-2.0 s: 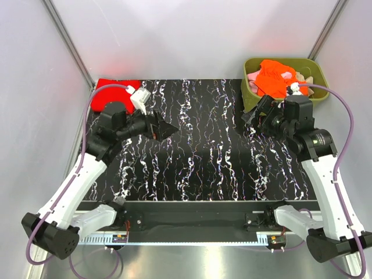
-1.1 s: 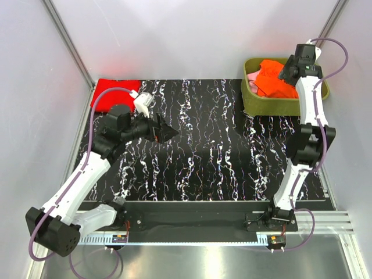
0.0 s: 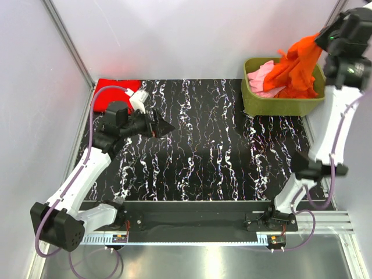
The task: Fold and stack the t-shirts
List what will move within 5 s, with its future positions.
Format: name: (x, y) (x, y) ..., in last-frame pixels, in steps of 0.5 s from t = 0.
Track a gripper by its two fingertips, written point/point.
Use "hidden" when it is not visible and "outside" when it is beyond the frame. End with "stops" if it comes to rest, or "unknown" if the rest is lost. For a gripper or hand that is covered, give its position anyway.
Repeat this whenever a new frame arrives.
orange t-shirt: (295, 70) (271, 89) (230, 127) (216, 146) (207, 160) (207, 160) (207, 160) (206, 160) (200, 158) (197, 158) (196, 158)
robot's left gripper: (161, 126)/(174, 127) (160, 125)/(171, 123) (160, 126)/(170, 125) (157, 141)/(170, 140) (168, 160)/(182, 161) (182, 167)/(183, 167) (162, 149)/(171, 150) (180, 160)/(180, 160) (146, 147)/(157, 146) (190, 159)/(201, 164) (216, 168)/(224, 177)
robot's right gripper: (323, 31)/(323, 31) (292, 29)/(292, 29) (253, 69)/(253, 69) (202, 139)/(207, 141) (230, 153)/(237, 159) (242, 159)/(248, 167) (249, 144)/(256, 152) (239, 159)/(247, 165) (235, 160)/(242, 166) (230, 162)/(236, 169) (243, 162)/(248, 169)

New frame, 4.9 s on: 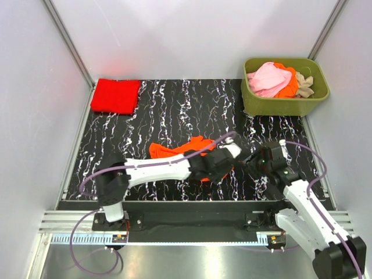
orange t-shirt: (196, 158) (196, 158) (196, 158) (186, 150) (184, 154) (183, 155) (184, 156) (184, 156) (189, 153) (199, 147) (209, 142)
robot's left gripper: (211, 168)/(219, 175) (214, 168)/(220, 176) (215, 169)/(215, 169) (155, 121)/(155, 121) (140, 136)/(140, 136) (133, 135)/(133, 135) (134, 138)/(134, 138) (137, 138)/(137, 138) (138, 138)/(138, 138) (131, 100)/(131, 100) (110, 100)/(110, 100)
robot's right gripper: (240, 161)/(246, 168) (248, 166)/(254, 175) (249, 165)/(255, 173) (237, 167)/(242, 174) (220, 166)/(226, 172) (228, 164)/(233, 169) (230, 154)/(235, 157) (228, 156)/(232, 158) (229, 157)/(229, 157) (252, 84)/(252, 84) (332, 86)/(332, 86)

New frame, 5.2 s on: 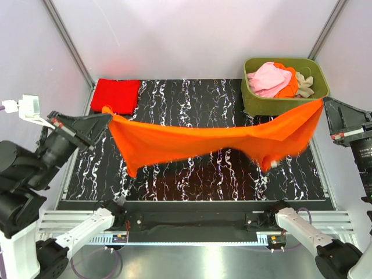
orange t-shirt: (212, 139) (211, 157) (201, 105) (200, 117) (194, 133) (188, 150) (182, 161) (178, 146) (177, 146) (178, 150) (178, 154)
robot's left gripper: (112, 112)/(112, 112) (134, 95)/(134, 95) (121, 70)/(121, 70) (92, 108)/(92, 108) (93, 106)/(93, 106) (132, 114)/(132, 114) (129, 110)/(129, 110) (122, 101)/(122, 101) (118, 101)/(118, 101) (120, 115)/(120, 115) (118, 127)/(118, 127)
robot's right gripper: (326, 94)/(326, 94) (288, 67)/(288, 67) (287, 36)/(287, 36) (327, 82)/(327, 82) (340, 77)/(340, 77) (240, 105)/(240, 105) (216, 88)/(216, 88) (215, 76)/(215, 76) (217, 86)/(217, 86) (225, 101)/(225, 101) (227, 121)/(227, 121)

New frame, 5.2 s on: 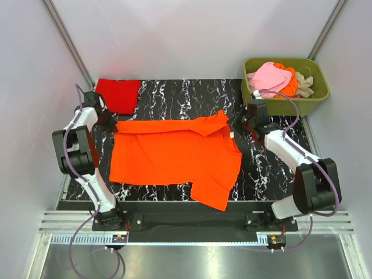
robot's left gripper: (117, 130)/(117, 130) (118, 139)/(118, 139) (118, 140)/(118, 140) (117, 138)/(123, 134) (120, 136)/(125, 132) (120, 133)/(125, 130) (119, 130)/(124, 127) (118, 131)/(123, 127) (119, 127)/(125, 122) (148, 121)/(156, 118) (186, 142)/(195, 140)
robot's right gripper: (228, 122)/(228, 122) (228, 135)/(228, 135) (228, 134)/(228, 134) (224, 133)/(230, 135) (224, 120)/(229, 121) (221, 112)/(225, 112) (223, 114)/(223, 114) (233, 119)/(233, 119) (230, 117)/(233, 117) (226, 127)/(228, 128) (233, 141)/(236, 142)

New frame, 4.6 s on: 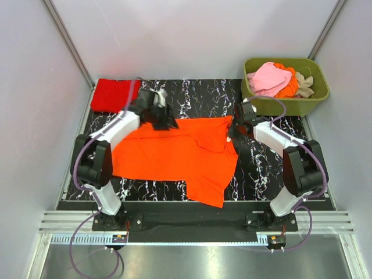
robot's left gripper: (168, 128)/(177, 127) (186, 144)/(195, 143) (185, 147)/(194, 144) (184, 146)/(193, 144) (186, 144)/(194, 142) (193, 144)/(201, 141) (196, 142)/(203, 140) (197, 142)/(204, 140) (201, 142)/(202, 142) (198, 140)/(198, 140) (189, 144)/(196, 144)
robot's right gripper: (228, 135)/(230, 136) (233, 142)/(235, 142) (229, 140)/(229, 140) (239, 142)/(239, 142) (238, 136)/(238, 136) (219, 141)/(222, 142) (222, 148)/(226, 150) (221, 147)/(225, 149) (223, 149)/(223, 149) (223, 144)/(223, 144) (226, 150)/(226, 150)

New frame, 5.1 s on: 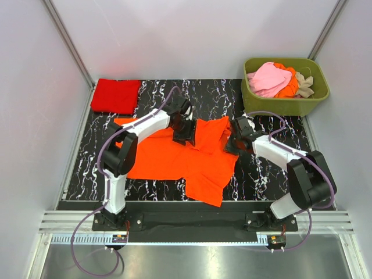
robot's left gripper: (186, 144)/(194, 144) (151, 124)/(159, 121) (144, 129)/(151, 125) (143, 127)/(150, 123) (144, 120)/(151, 115) (144, 123)/(152, 119) (142, 124)/(149, 120) (140, 124)/(147, 120) stops
robot's right gripper: (225, 150)/(226, 151) (228, 138)/(230, 139) (228, 131)/(229, 132) (237, 131)/(238, 132) (238, 125)/(241, 126) (232, 119)/(237, 121) (231, 115)/(234, 116) (229, 112)/(232, 113) (228, 111)/(230, 111) (223, 113)/(226, 114) (223, 116)/(226, 117)

